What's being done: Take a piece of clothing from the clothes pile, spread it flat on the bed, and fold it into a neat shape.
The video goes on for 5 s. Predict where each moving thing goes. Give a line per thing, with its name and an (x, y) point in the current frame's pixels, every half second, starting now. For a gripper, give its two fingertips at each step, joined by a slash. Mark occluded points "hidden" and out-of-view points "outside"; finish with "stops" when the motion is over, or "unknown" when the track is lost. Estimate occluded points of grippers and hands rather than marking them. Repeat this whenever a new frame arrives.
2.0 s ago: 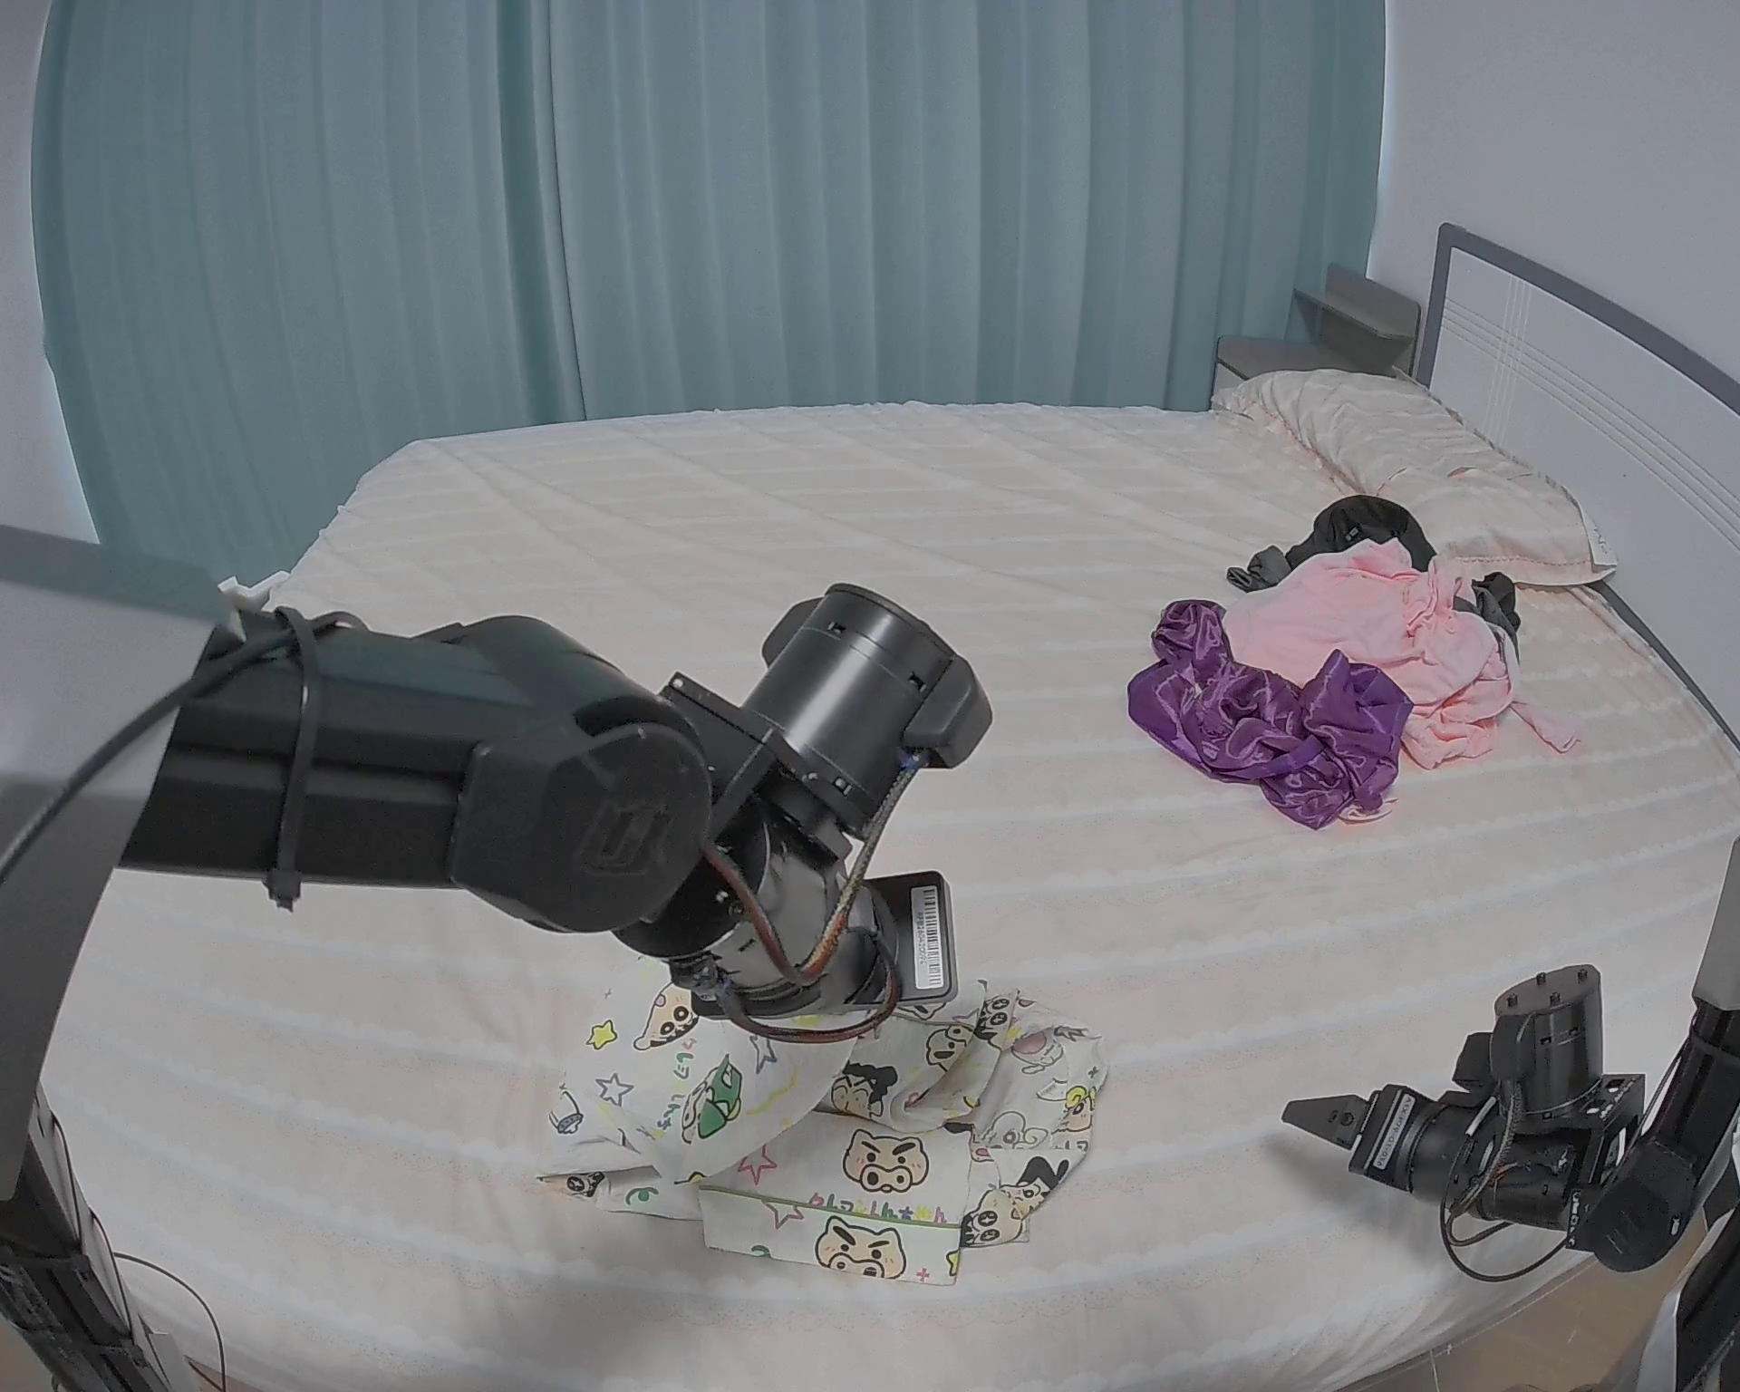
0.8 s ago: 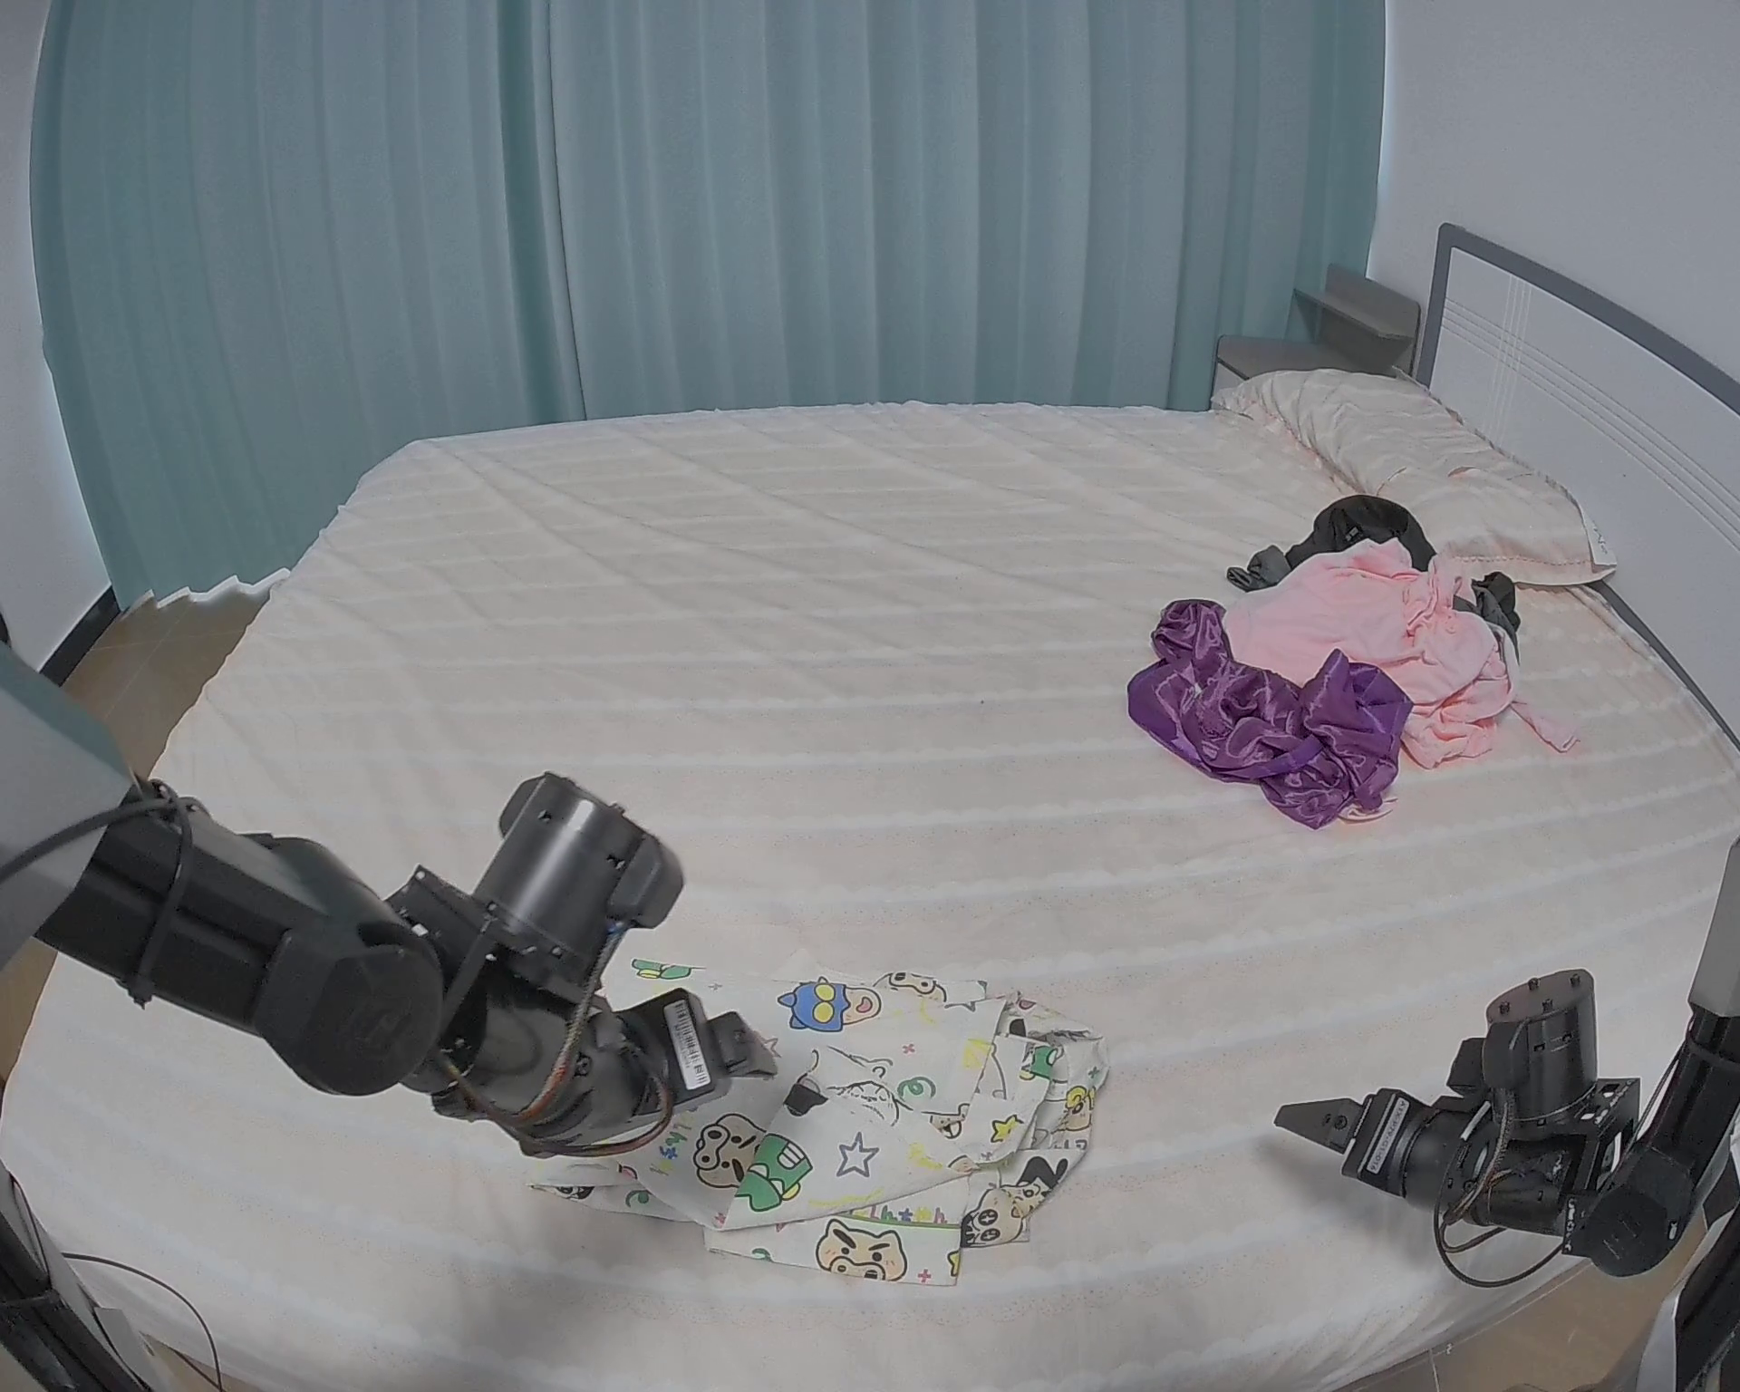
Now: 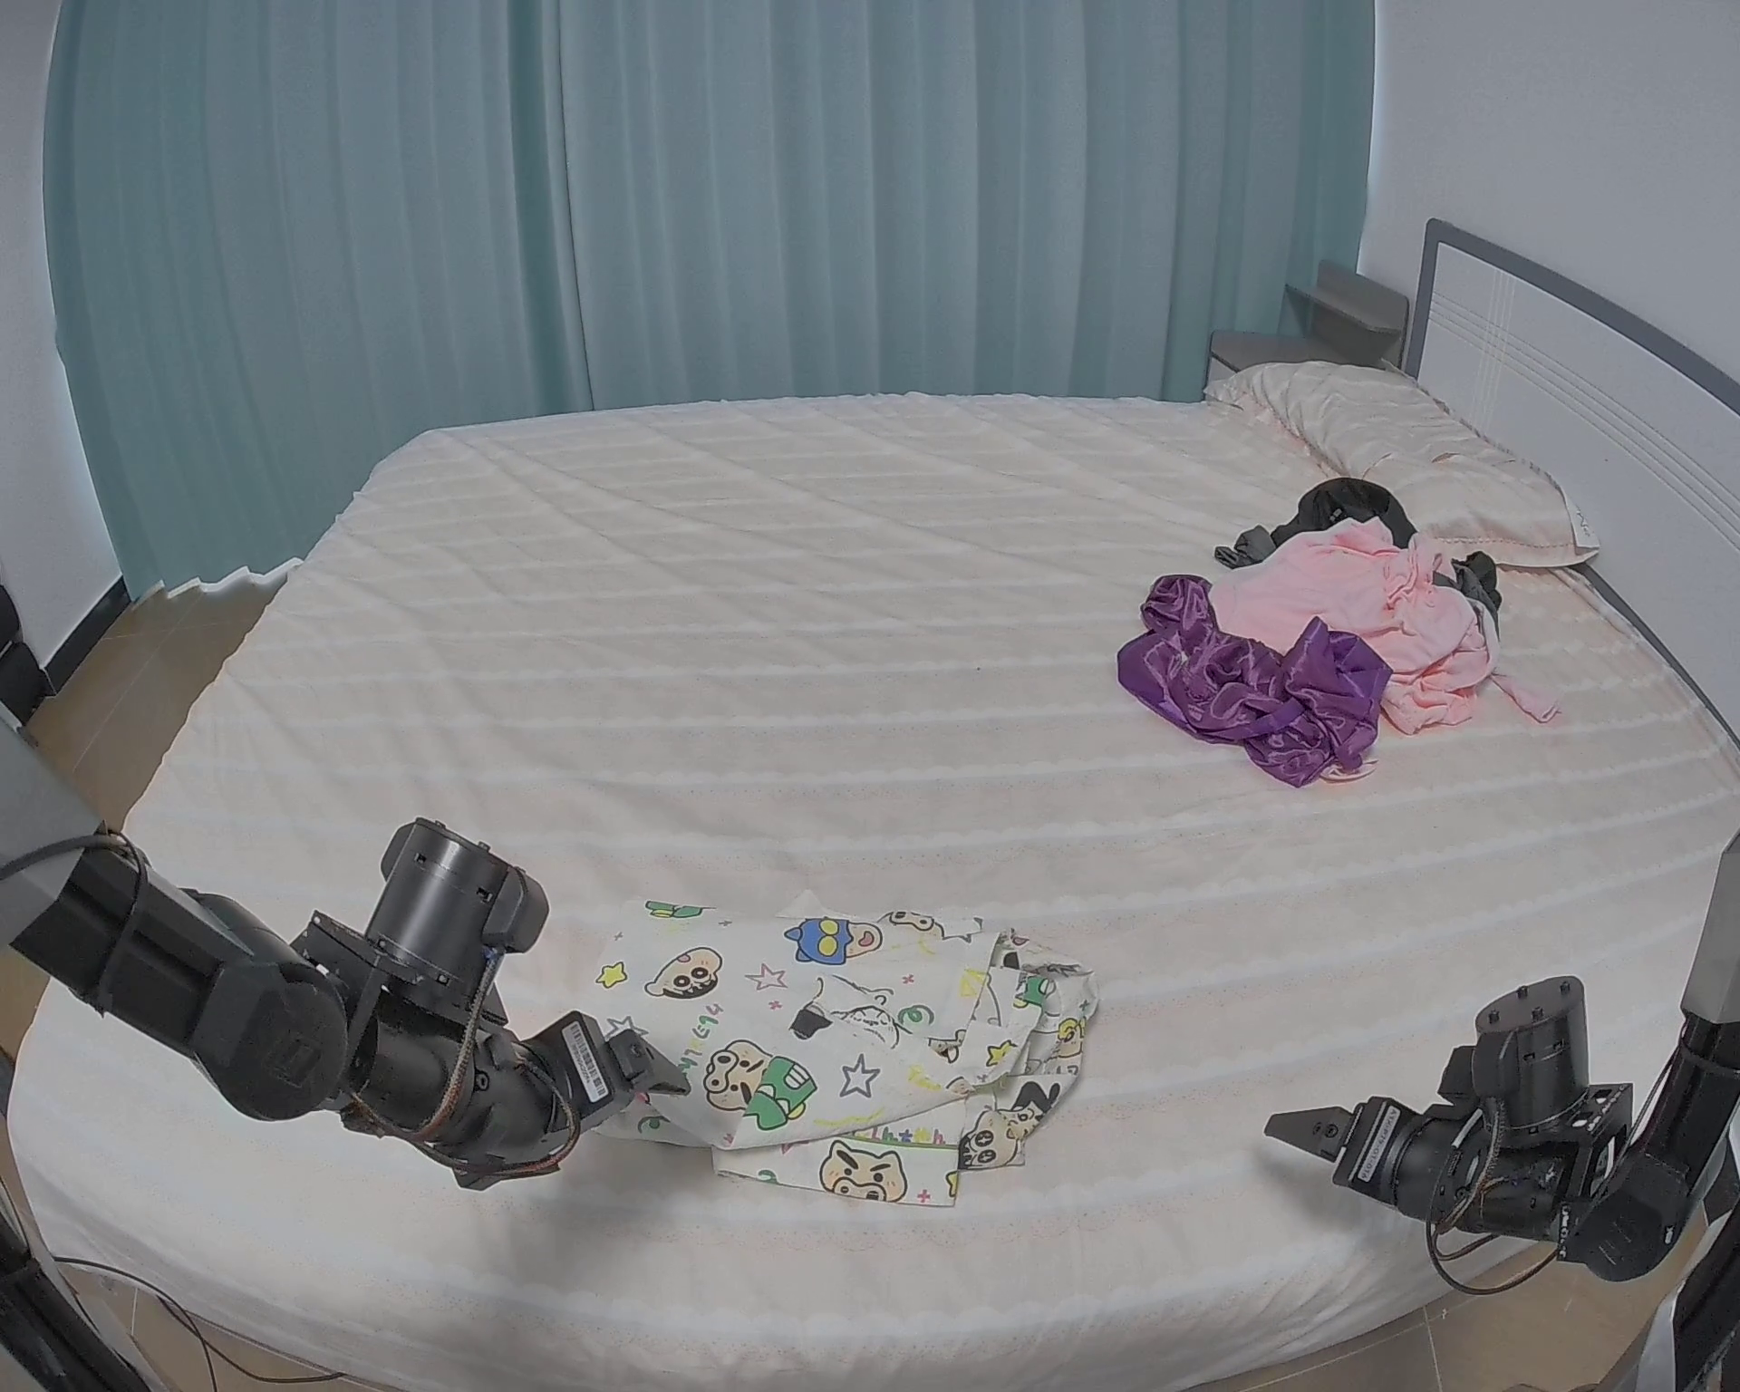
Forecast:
white cartoon-print garment: (821, 1049) (867, 1049) (982, 1047) (994, 1054) (1004, 1061) stops
robot's left gripper: (554, 1160)/(678, 1088) (534, 1126)/(638, 1037) (535, 1122)/(637, 1032) (551, 1125)/(658, 1043) (551, 1138)/(659, 1060) (544, 1146)/(654, 1071) (544, 1153)/(655, 1079) (545, 1155)/(656, 1081) (549, 1157)/(661, 1085) stops
robot's right gripper: (1275, 1122)/(1365, 1166) (1271, 1112)/(1360, 1156) (1150, 1009)/(1252, 1029) (1024, 998)/(1133, 966) (1042, 1047)/(1057, 1041) (1127, 1089)/(1132, 1087) (1176, 1150)/(1195, 1141) (1153, 1043)/(1253, 1036) (1117, 976)/(1216, 994) (1181, 959)/(1185, 960) (1180, 899)/(1184, 901)

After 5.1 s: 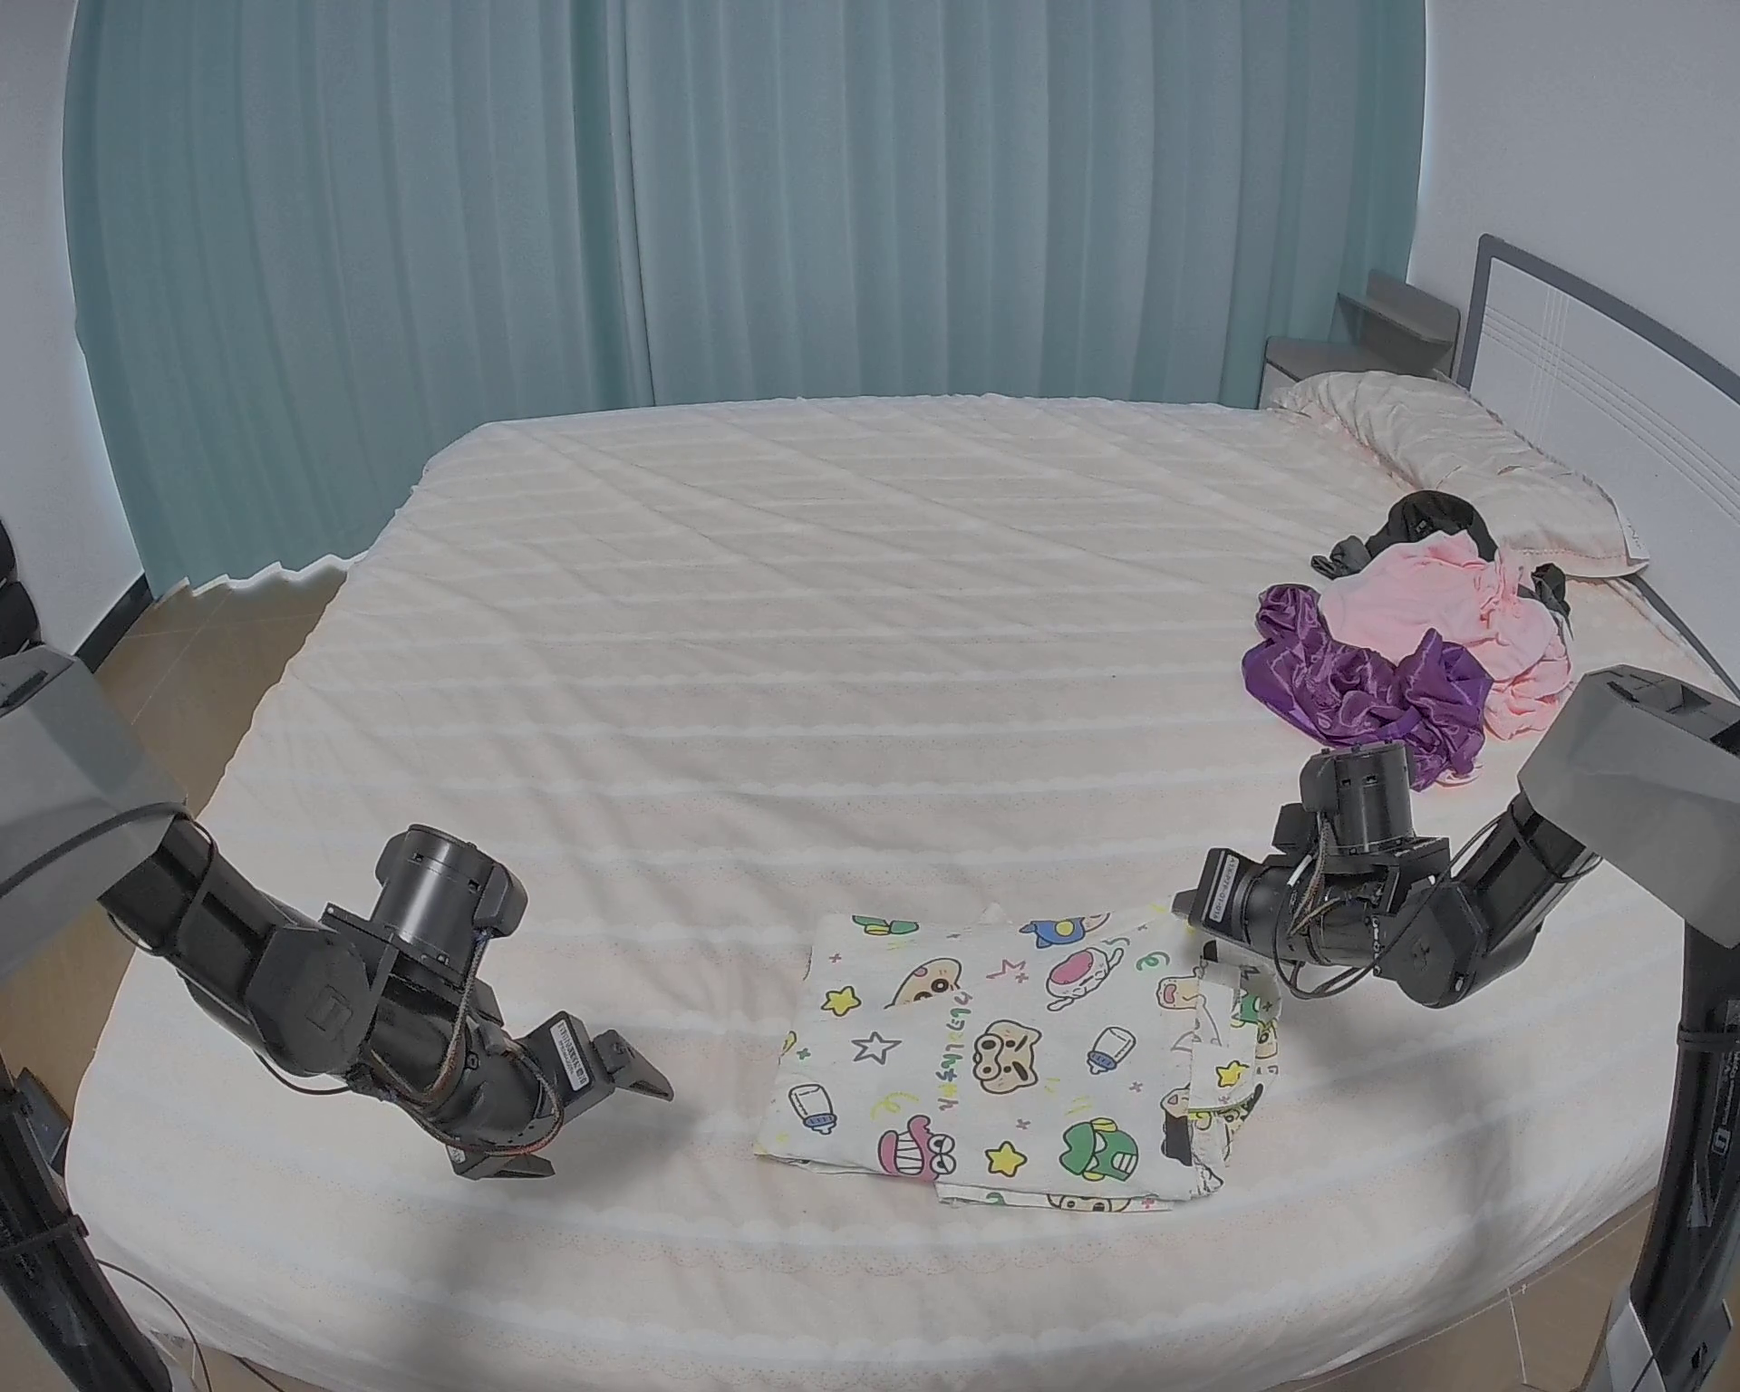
robot's right gripper: (1179, 900)/(1183, 902) (1154, 883)/(1244, 924) (1084, 958)/(1194, 984) (1039, 1086)/(1158, 1106) (1098, 1155)/(1215, 1171) (1124, 1101)/(1239, 1122) (1075, 1155)/(1197, 1162) (1070, 1195)/(1192, 1198) (1097, 1184)/(1158, 1185) (1173, 1190)/(1178, 1190) (1207, 1206)/(1212, 1206)

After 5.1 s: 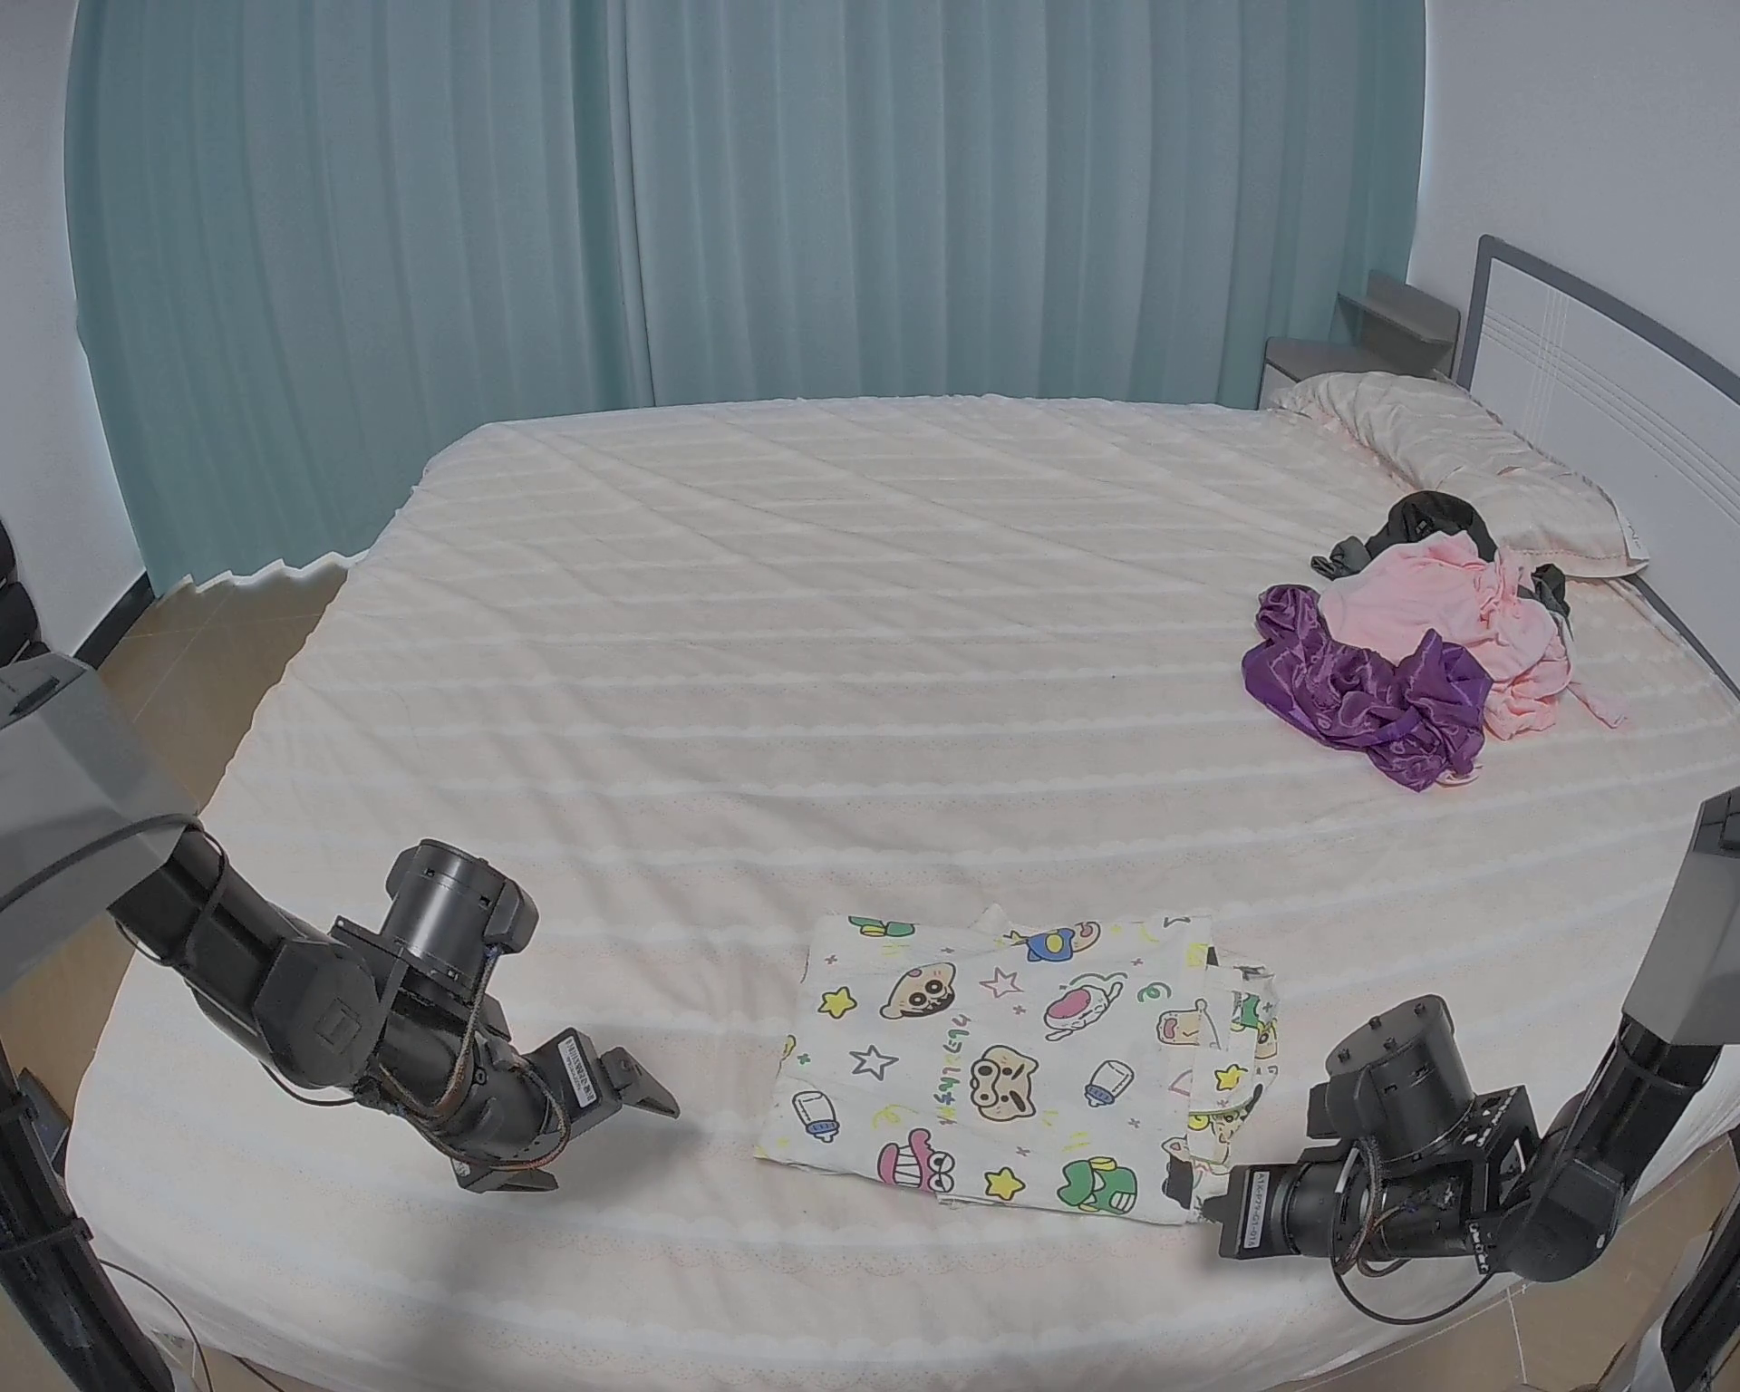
robot's left gripper: (556, 1180)/(672, 1112) (579, 1139)/(694, 1069) (666, 1066)/(788, 1030) (799, 1032)/(918, 1007) (886, 1060)/(905, 1056) (877, 1054)/(888, 1050) (881, 1041)/(892, 1035) stops
robot's right gripper: (1210, 1203)/(1215, 1203) (1215, 1132)/(1323, 1150) (1195, 1042)/(1290, 1076) (1151, 1044)/(1233, 1082) (1154, 1059)/(1167, 1065) (1163, 1051)/(1169, 1054) (1173, 1033)/(1178, 1036) (1190, 1018)/(1195, 1022) (1195, 1013)/(1199, 1017) (1211, 996)/(1215, 1000) (1217, 994)/(1221, 998)

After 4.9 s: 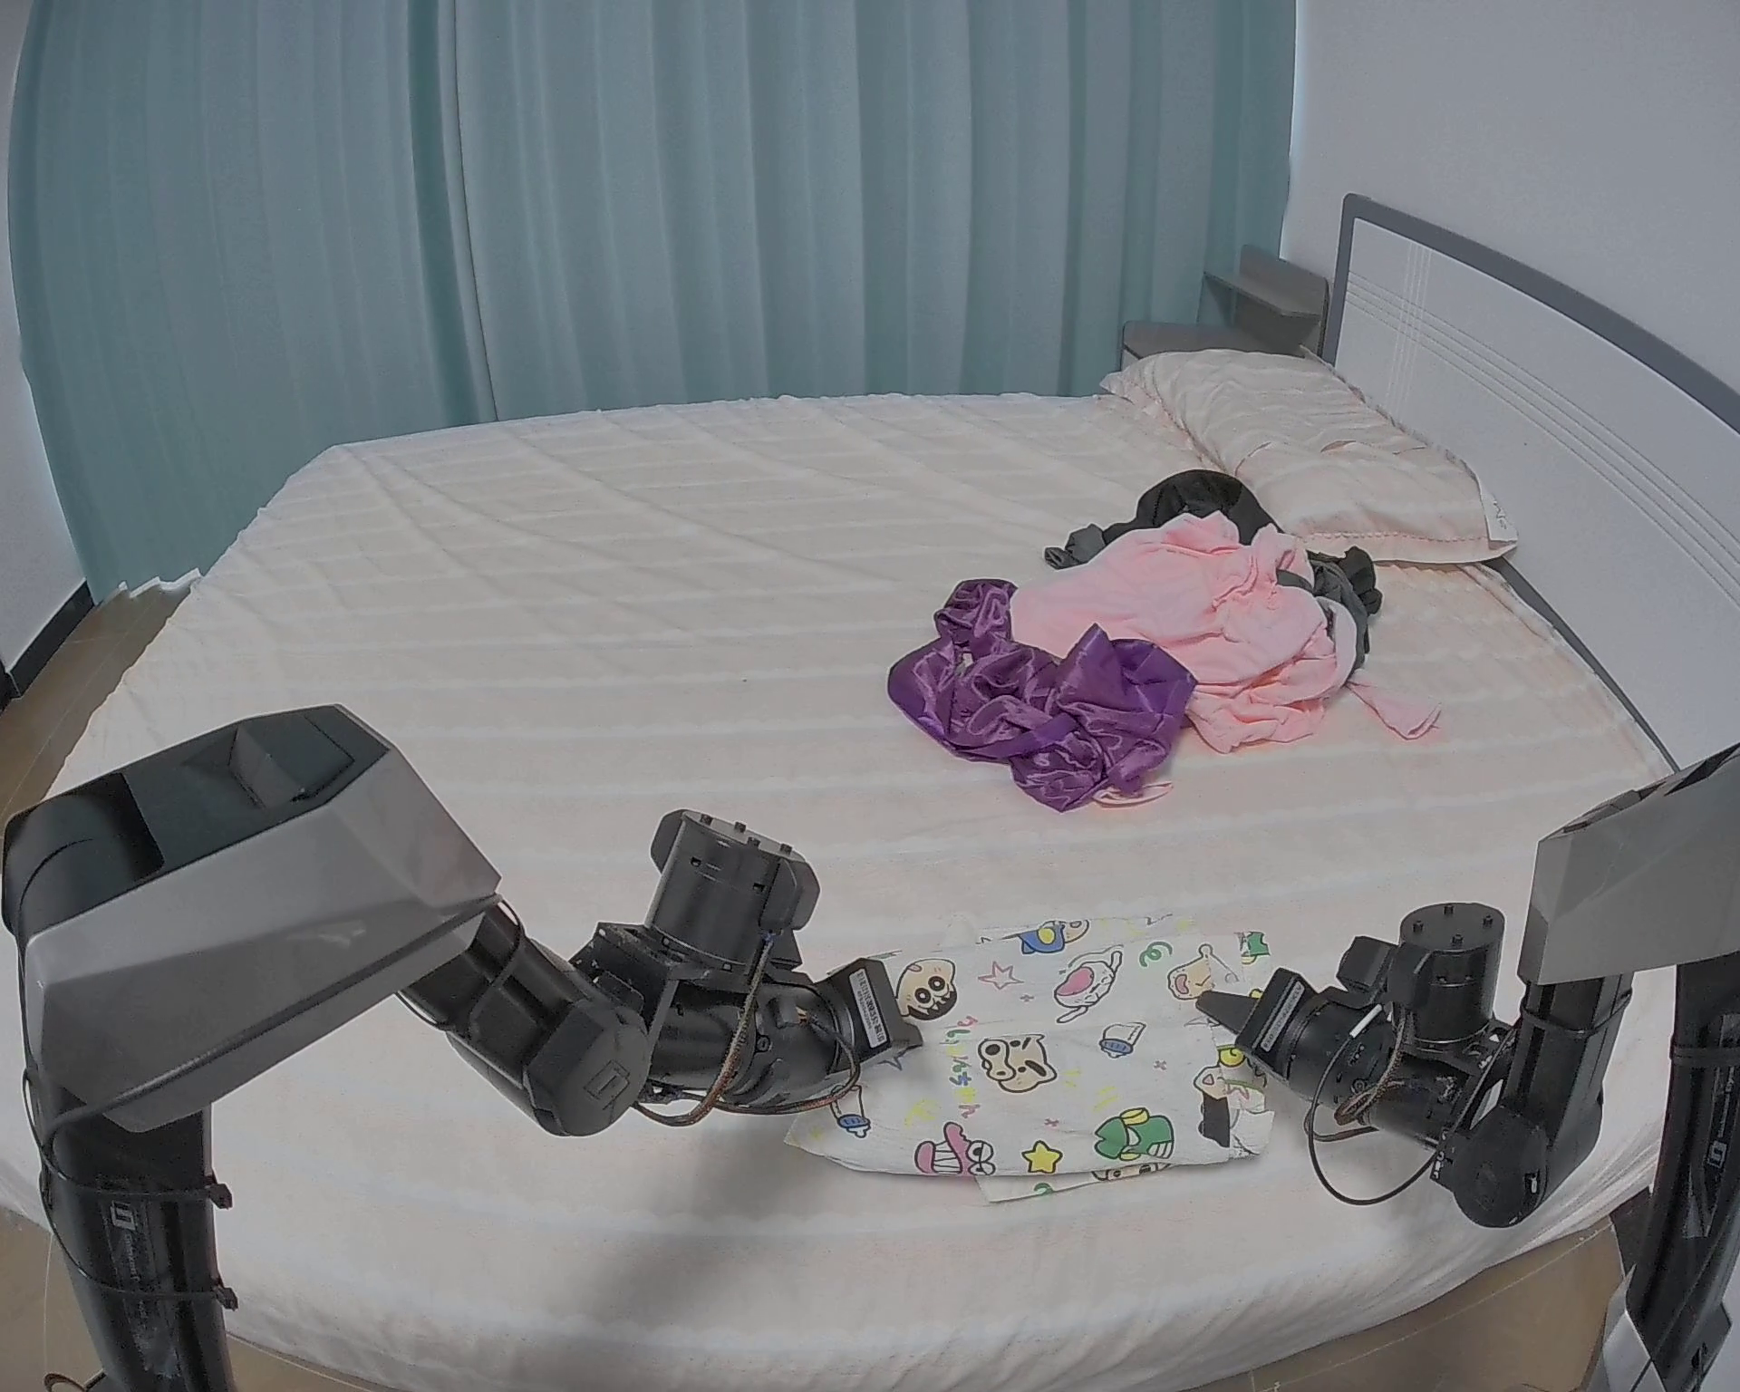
robot's left gripper: (886, 1039)/(897, 1033) (888, 1039)/(900, 1033) (813, 1045)/(924, 979) (756, 935)/(842, 841) (839, 969)/(921, 863) (841, 1012)/(940, 934) (829, 949)/(914, 865) (813, 953)/(896, 869) stops
robot's right gripper: (1218, 993)/(1223, 996) (1212, 1003)/(1217, 1007) (1202, 982)/(1269, 1036) (1207, 962)/(1275, 1013) (1202, 974)/(1271, 1025) (1190, 997)/(1261, 1045) (1171, 1015)/(1248, 1055) (1141, 1098)/(1228, 1124) (1139, 1175)/(1190, 1181) (1211, 1169)/(1215, 1169) (1199, 1177)/(1246, 1176)

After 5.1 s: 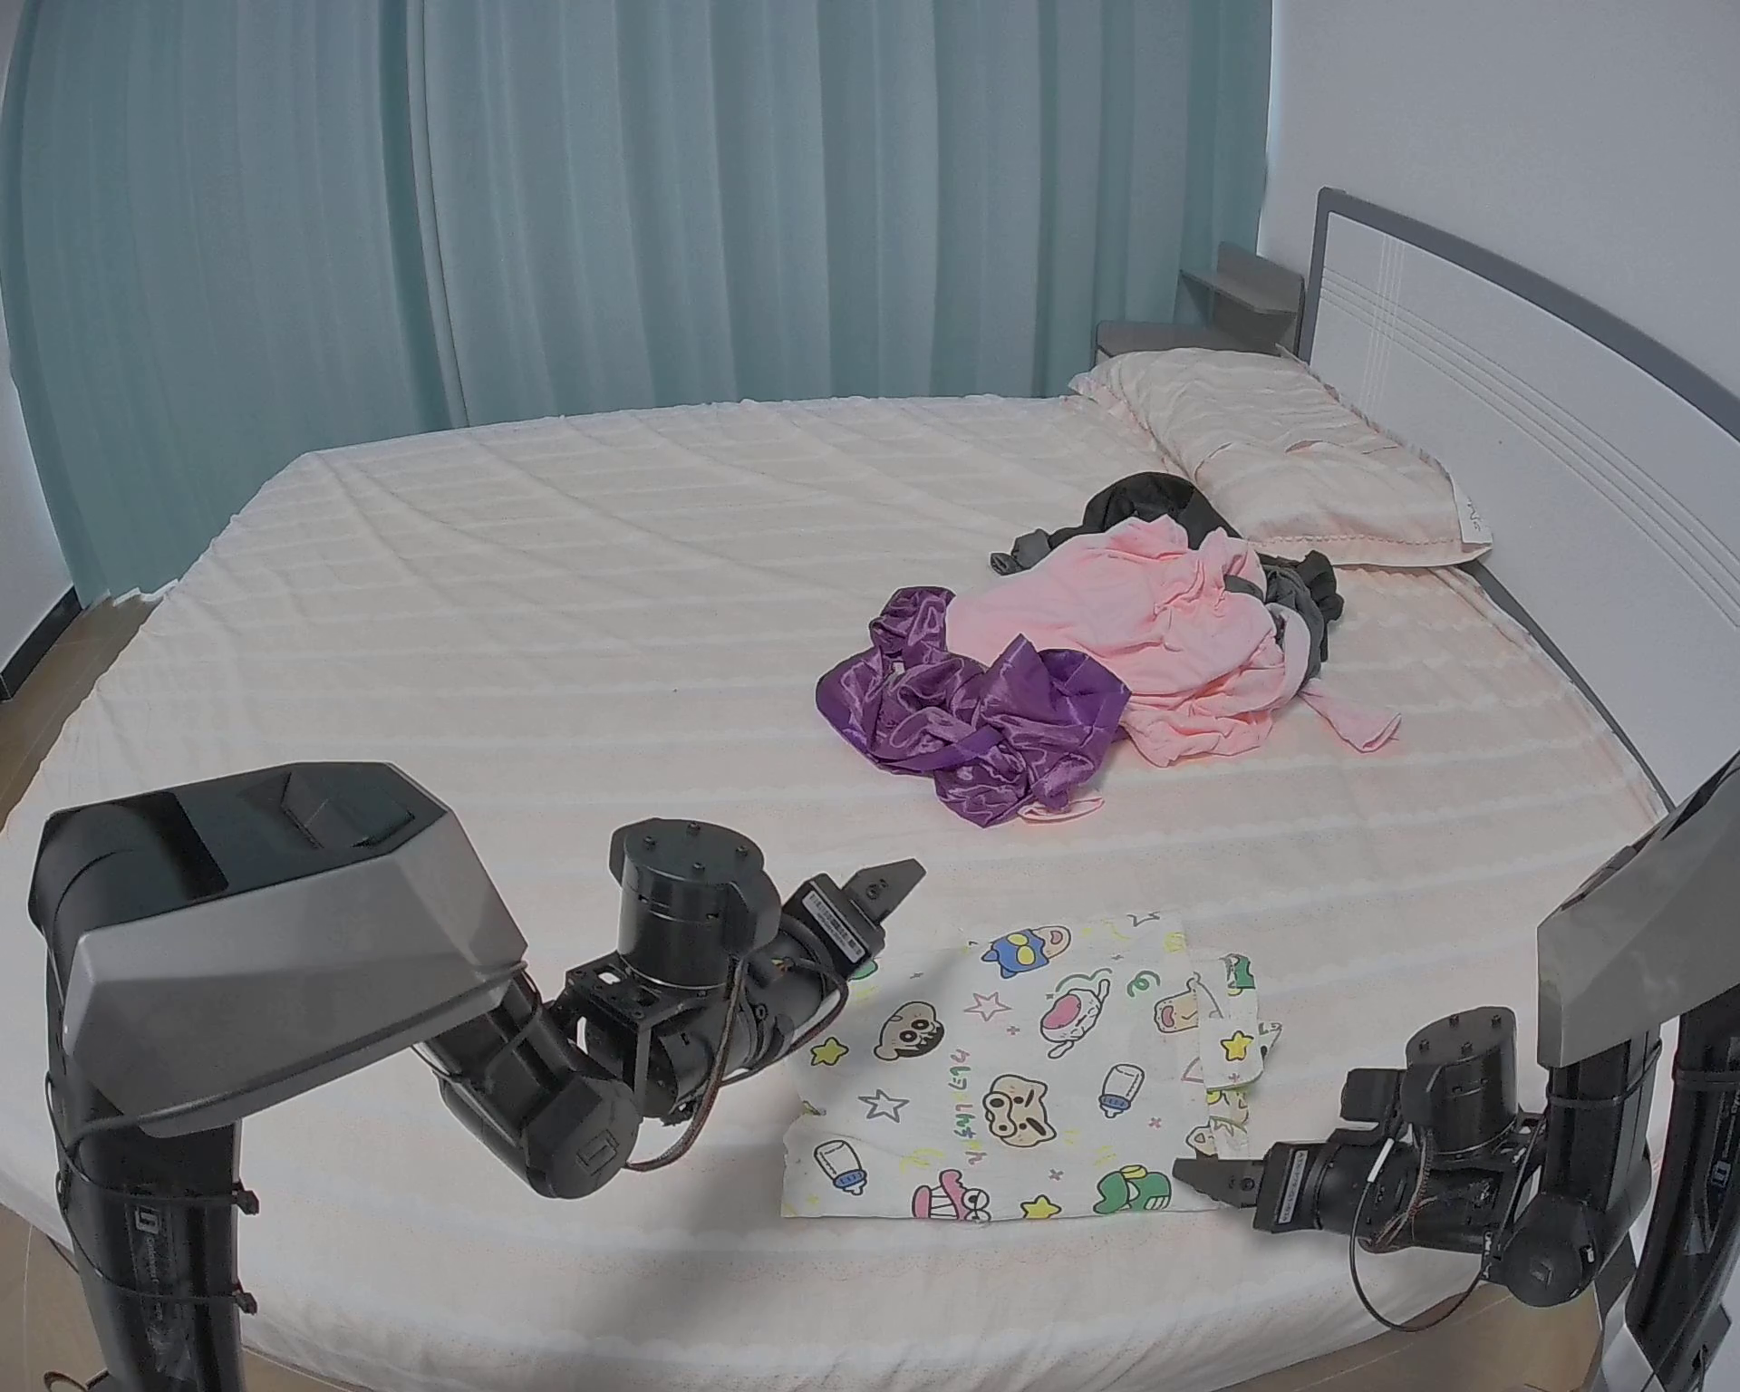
robot's left gripper: (822, 956)/(911, 870) (883, 1077)/(995, 1009) (836, 987)/(938, 904) (790, 927)/(881, 835) (789, 932)/(880, 841) (794, 943)/(886, 854) (782, 929)/(874, 841) (577, 790)/(680, 701) (248, 791)/(344, 694) outside/(59, 868) outside/(9, 1086)
robot's right gripper: (1183, 1165)/(1265, 1164) (1232, 1044)/(1319, 1062) (1211, 906)/(1286, 949) (1121, 903)/(1205, 946) (1131, 930)/(1150, 938) (1183, 904)/(1187, 906) (1203, 876)/(1238, 897) (1332, 766)/(1414, 816) (1554, 845)/(1614, 873) (1655, 1068)/(1701, 1043) (1643, 1177)/(1731, 1111)

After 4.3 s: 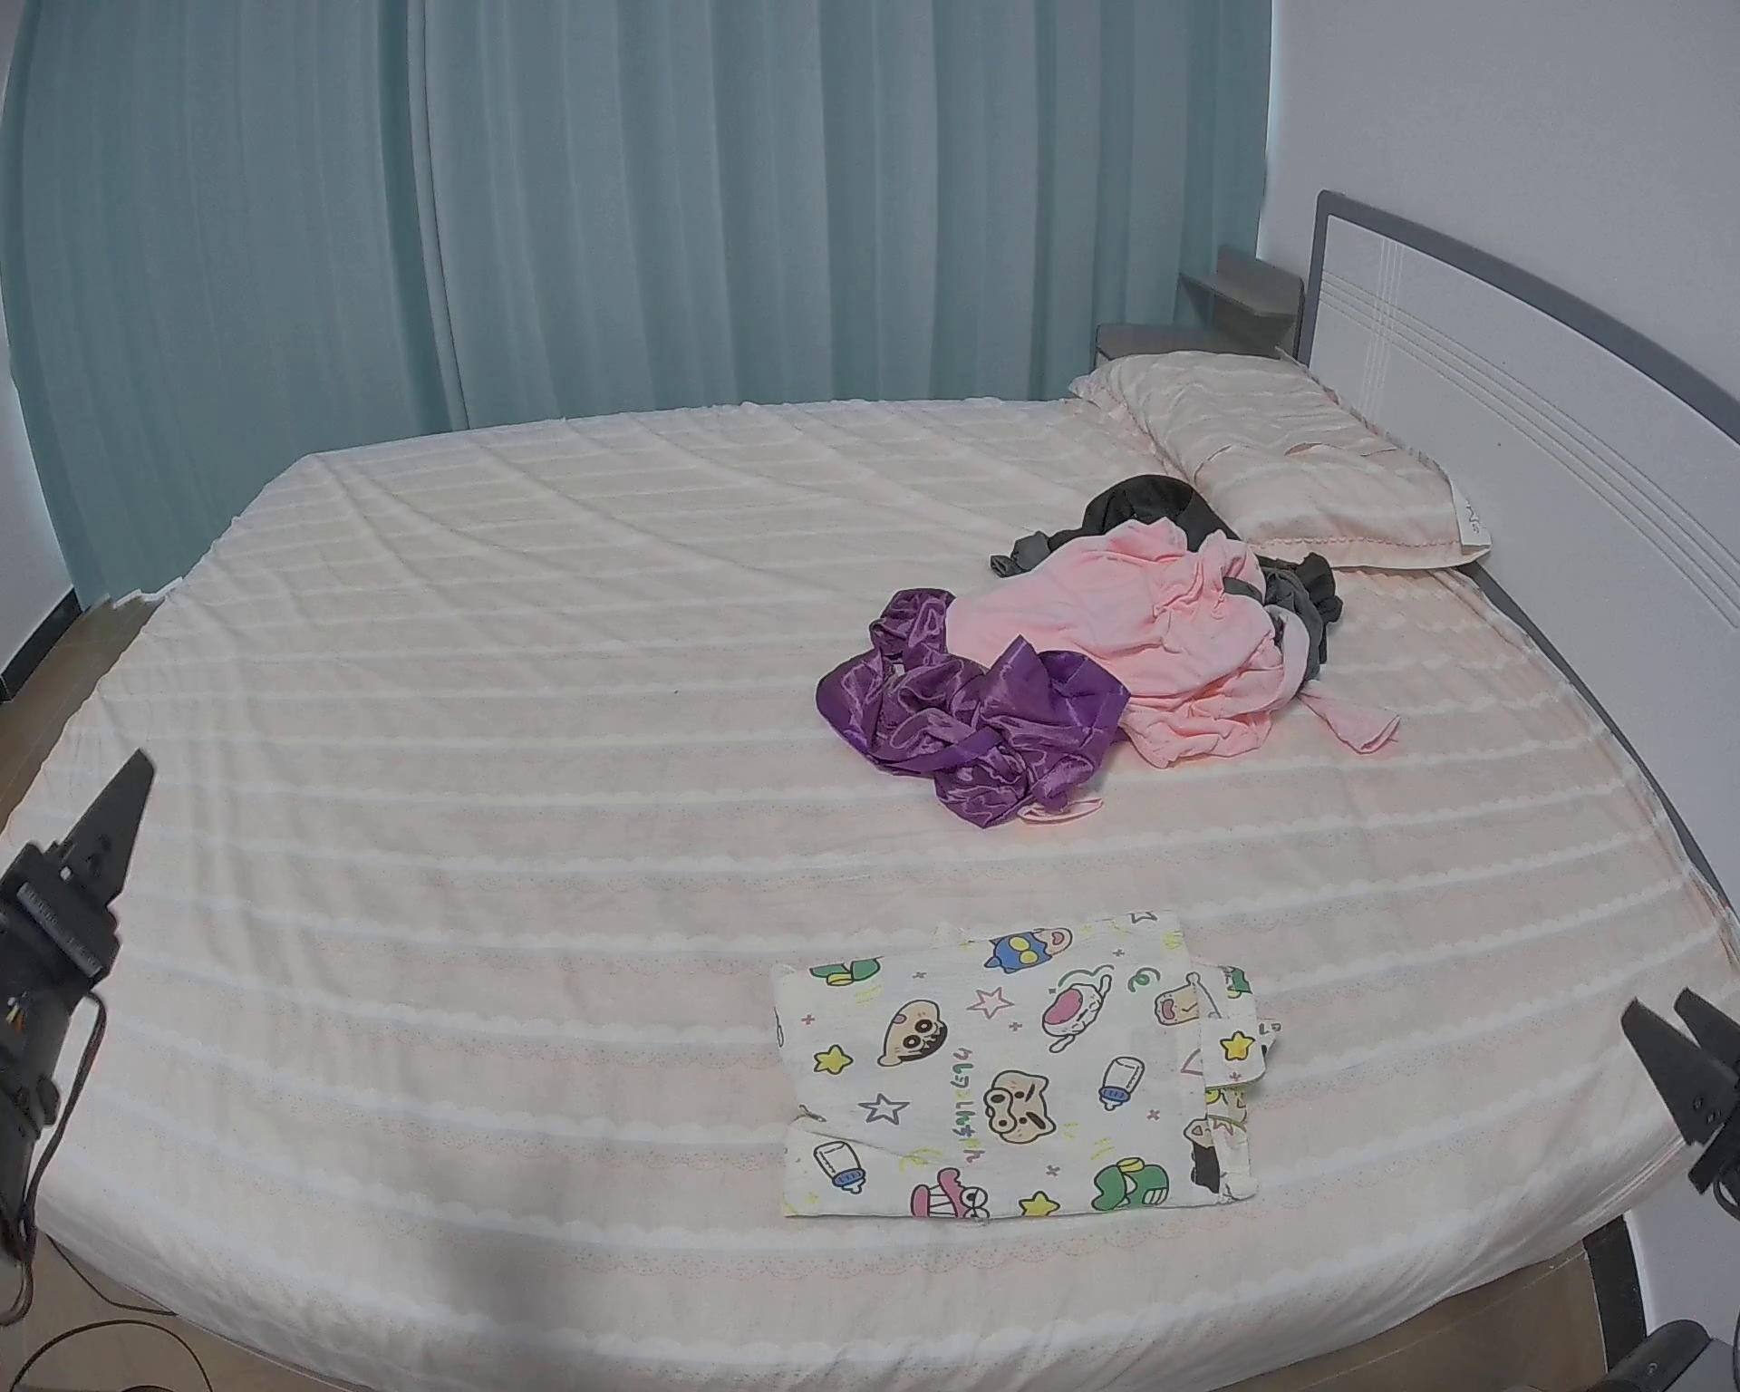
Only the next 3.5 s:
robot's left gripper: (67, 849)/(149, 763) outside/(24, 1050) outside/(46, 1133) outside/(105, 1150) (61, 1156)/(170, 1197) stops
robot's right gripper: (1630, 999)/(1679, 993) (1644, 1166)/(1716, 1108) (1637, 1177)/(1733, 1113) (1661, 1154)/outside (1607, 1214)/(1693, 1134) (1629, 1184)/(1717, 1116) (1653, 1153)/outside (1633, 1173)/(1726, 1110)

